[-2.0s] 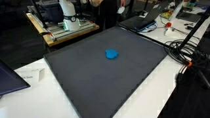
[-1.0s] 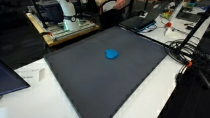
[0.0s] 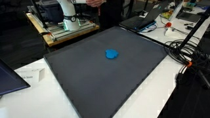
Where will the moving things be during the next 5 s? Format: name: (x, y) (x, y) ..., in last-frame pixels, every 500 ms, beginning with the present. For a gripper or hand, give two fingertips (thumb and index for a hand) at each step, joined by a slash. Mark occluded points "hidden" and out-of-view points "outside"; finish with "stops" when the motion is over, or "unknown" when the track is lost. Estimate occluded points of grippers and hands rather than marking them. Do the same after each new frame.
white dough scraper: (80, 0) (73, 0) (72, 0) (72, 0) (72, 0) (72, 0) (72, 0) (72, 0) (72, 0) (85, 3) (106, 14)
human hand: (86, 1)/(87, 3) (80, 1)/(81, 3) (78, 1)/(80, 3) (92, 3)/(93, 6) (121, 7)/(121, 9) (123, 6)/(123, 8) (125, 4)/(126, 6) (124, 4)/(125, 6) (122, 4)/(124, 6) (125, 5)/(126, 7) (129, 5)/(129, 8)
gripper: outside outside outside outside outside outside outside outside outside outside (106, 11)/(106, 11)

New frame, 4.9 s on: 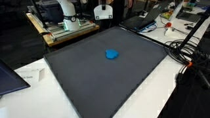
white dough scraper: (103, 12) (119, 23) (121, 29) (122, 35) (122, 40) (121, 40) (120, 41) (118, 39) (114, 43) (113, 44) (112, 46)
gripper: (104, 10)/(104, 10) (120, 20)/(120, 20) (125, 29)/(125, 29) (122, 37)/(123, 37) (123, 37)/(123, 37) (123, 38)/(123, 37) (121, 37)/(121, 37) (119, 36)/(119, 36) (117, 40)/(117, 40) (116, 41)/(116, 41) (115, 43)/(115, 43)

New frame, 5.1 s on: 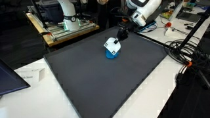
white dough scraper: (112, 46) (118, 47) (125, 50) (125, 51) (125, 45) (126, 42) (125, 41) (124, 39) stops
gripper: (115, 43)/(115, 44) (121, 44)/(121, 44) (127, 47)/(127, 47) (127, 48)/(127, 48) (126, 42)/(126, 42) (126, 39)/(127, 39) (127, 38)/(127, 38) (122, 37)/(123, 37) (122, 35)/(122, 35) (124, 35)/(124, 35) (124, 37)/(124, 36)

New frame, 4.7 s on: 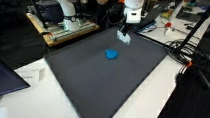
white dough scraper: (124, 37) (123, 39) (120, 39) (117, 38) (116, 40) (115, 44) (113, 46) (114, 44) (118, 40) (116, 40) (114, 41)
gripper: (124, 36)/(124, 35) (123, 37)/(123, 37) (120, 38)/(120, 38) (116, 38)/(117, 37) (116, 40)/(116, 40) (115, 45)/(116, 44) (113, 46)/(113, 46) (114, 45)/(115, 44) (119, 38)/(119, 38) (118, 38)/(118, 37) (114, 39)/(115, 39)

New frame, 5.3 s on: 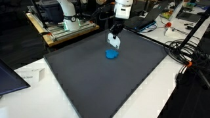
white dough scraper: (114, 41) (113, 42) (112, 44) (110, 45) (110, 45) (110, 46) (109, 48) (109, 49) (110, 49) (111, 51) (112, 52)
gripper: (114, 39)/(115, 38) (114, 40)/(115, 40) (111, 42)/(111, 42) (109, 42)/(109, 42) (108, 43)/(108, 42) (107, 43)/(107, 43) (106, 45)/(107, 45) (106, 46)/(107, 46) (108, 47)/(108, 47) (109, 48)/(109, 48) (109, 50)/(109, 49)

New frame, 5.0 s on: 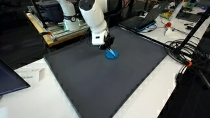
white dough scraper: (112, 52) (114, 54) (116, 55) (116, 55) (116, 55) (114, 54) (111, 51) (105, 48) (98, 44) (100, 41) (106, 38)
gripper: (109, 50)/(109, 49) (111, 51)/(111, 51) (113, 53)/(114, 53) (114, 54)/(114, 54) (113, 54)/(113, 54) (111, 54)/(111, 53) (108, 51)/(109, 50) (104, 47)/(104, 47) (97, 44)/(98, 44) (96, 36)/(97, 36) (102, 33)/(103, 32)

